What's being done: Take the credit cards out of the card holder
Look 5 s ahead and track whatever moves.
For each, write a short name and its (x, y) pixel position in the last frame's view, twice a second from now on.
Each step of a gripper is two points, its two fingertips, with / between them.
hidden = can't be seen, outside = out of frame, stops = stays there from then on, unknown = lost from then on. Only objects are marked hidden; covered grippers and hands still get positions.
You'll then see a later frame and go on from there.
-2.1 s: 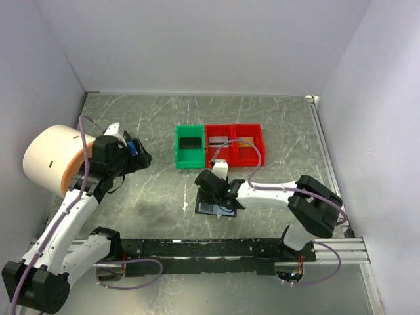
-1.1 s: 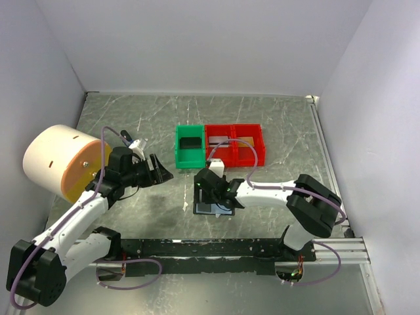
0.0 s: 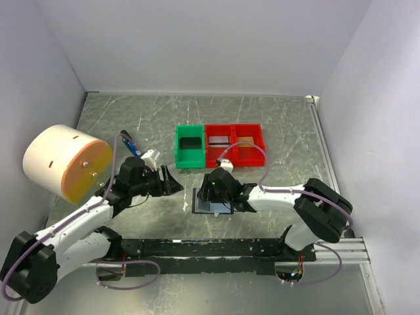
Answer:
black card holder: (213, 201) (212, 201) (212, 201) (209, 201) (203, 200) stops
black credit card: (203, 201) (202, 201) (202, 201) (200, 200) (194, 198) (195, 199) (196, 199) (204, 199) (208, 199) stops
robot's left gripper: (172, 189)/(183, 188) (191, 203)/(197, 203) (197, 204)/(200, 204) (196, 203)/(196, 203) (189, 200)/(193, 201) (200, 203)/(209, 204) (203, 199)/(214, 201) (189, 196)/(202, 196) (196, 199)/(205, 199) (202, 201)/(207, 201) (203, 202)/(205, 202)
robot's right gripper: (199, 195)/(209, 196) (198, 195)/(208, 196) (197, 195)/(208, 196) (195, 191)/(212, 192) (206, 181)/(224, 183) (211, 179)/(228, 182) (214, 185)/(227, 187) (209, 192)/(215, 193) (212, 195)/(217, 195) stops

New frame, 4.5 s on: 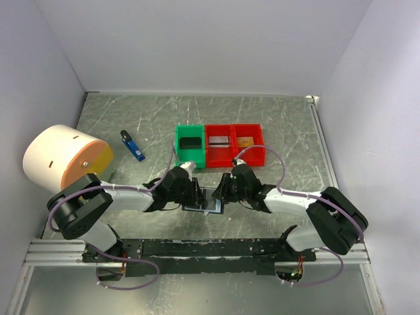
black credit card: (209, 199) (210, 199) (210, 200) (210, 200) (209, 200) (208, 200) (207, 200) (206, 200) (205, 199) (204, 199) (197, 196)
robot's left gripper: (202, 202)/(207, 201) (203, 202)/(206, 202) (206, 204)/(207, 203) (205, 203)/(205, 203) (204, 202)/(204, 202) (204, 202)/(206, 201) (205, 202)/(206, 201) (203, 201)/(203, 201) (203, 202)/(204, 201) (206, 202)/(206, 202) (198, 198)/(198, 198)

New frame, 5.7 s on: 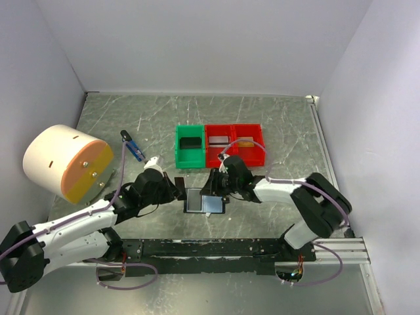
black credit card: (180, 188) (179, 188) (177, 183) (179, 181) (185, 182) (189, 184) (190, 188) (191, 187) (192, 185) (196, 172) (201, 159)
robot's left gripper: (181, 191)/(181, 191) (179, 191)/(179, 191) (181, 188)/(181, 188) (179, 184)/(179, 184) (185, 187)/(185, 187) (189, 187)/(189, 187) (188, 192)/(188, 192) (187, 194)/(188, 195) (188, 195)/(188, 195) (186, 194)/(189, 195) (155, 166)/(174, 165)
robot's right gripper: (200, 193)/(205, 193) (206, 192)/(213, 193) (206, 180)/(218, 181) (216, 178)/(231, 177) (211, 185)/(223, 182) (204, 187)/(209, 185) (192, 183)/(194, 182) (192, 182)/(192, 182) (192, 183)/(193, 182) (192, 185)/(192, 185) (208, 160)/(209, 160)

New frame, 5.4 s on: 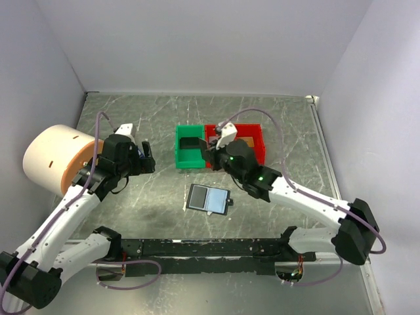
black credit card: (205, 149) hidden hidden hidden hidden hidden hidden (189, 143) stops
robot's left gripper: (132, 164)/(154, 162) (121, 163)/(143, 159) (119, 163)/(141, 158) (118, 163)/(141, 158) (119, 163)/(141, 158) (120, 163)/(142, 159) (122, 164)/(144, 160) (123, 163)/(145, 160) (125, 163)/(146, 161) (139, 167)/(158, 163) (174, 179)/(187, 177)
robot's right gripper: (205, 152)/(206, 151) (189, 143)/(190, 142) (189, 148)/(189, 147) (191, 141)/(191, 140) (191, 141)/(191, 139) (192, 143)/(192, 139) (192, 145)/(194, 138) (190, 144)/(193, 135) (200, 136)/(210, 133) (206, 174)/(215, 176) (208, 192)/(214, 194)

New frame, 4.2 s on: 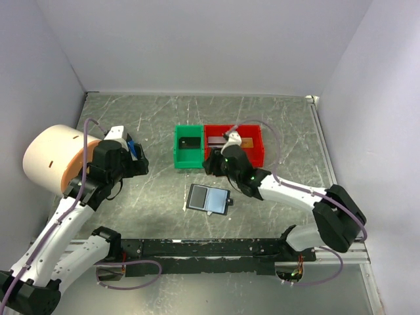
robot's left gripper: (126, 164)/(147, 161) (157, 169)/(172, 164) (178, 185)/(191, 183) (183, 188)/(194, 187) (192, 196)/(198, 196) (194, 194)/(197, 194) stops
robot's right gripper: (203, 163)/(213, 163) (206, 181)/(214, 184) (203, 192)/(208, 195) (203, 194)/(208, 197) (201, 192)/(206, 194) (202, 192)/(206, 194) (204, 192)/(207, 193) (205, 193)/(208, 194) (207, 194)/(208, 195) (210, 194)/(211, 195) (206, 193)/(208, 195)

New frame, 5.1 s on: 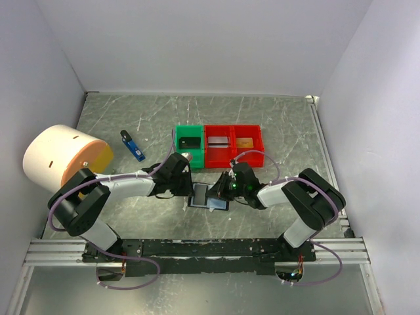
second black credit card: (200, 195) (203, 195) (206, 195) (207, 195) (207, 195) (208, 195) (209, 195) (213, 191) (223, 181) (220, 171) (208, 160)
robot's left gripper: (192, 195)/(195, 195) (192, 194)/(194, 194) (196, 187)/(202, 187) (203, 193)/(205, 193) (202, 192)/(204, 192) (200, 193)/(203, 193) (202, 193)/(203, 193) (202, 193)/(203, 193) (197, 193)/(200, 193) (180, 181)/(194, 181) (154, 178)/(173, 174)
robot's right gripper: (206, 194)/(208, 195) (210, 194)/(211, 195) (212, 194)/(213, 195) (213, 194)/(213, 194) (211, 193)/(213, 195) (213, 194)/(213, 194) (211, 194)/(213, 195) (210, 194)/(211, 194) (222, 179)/(223, 179) (234, 177)/(234, 177) (220, 178)/(221, 178)

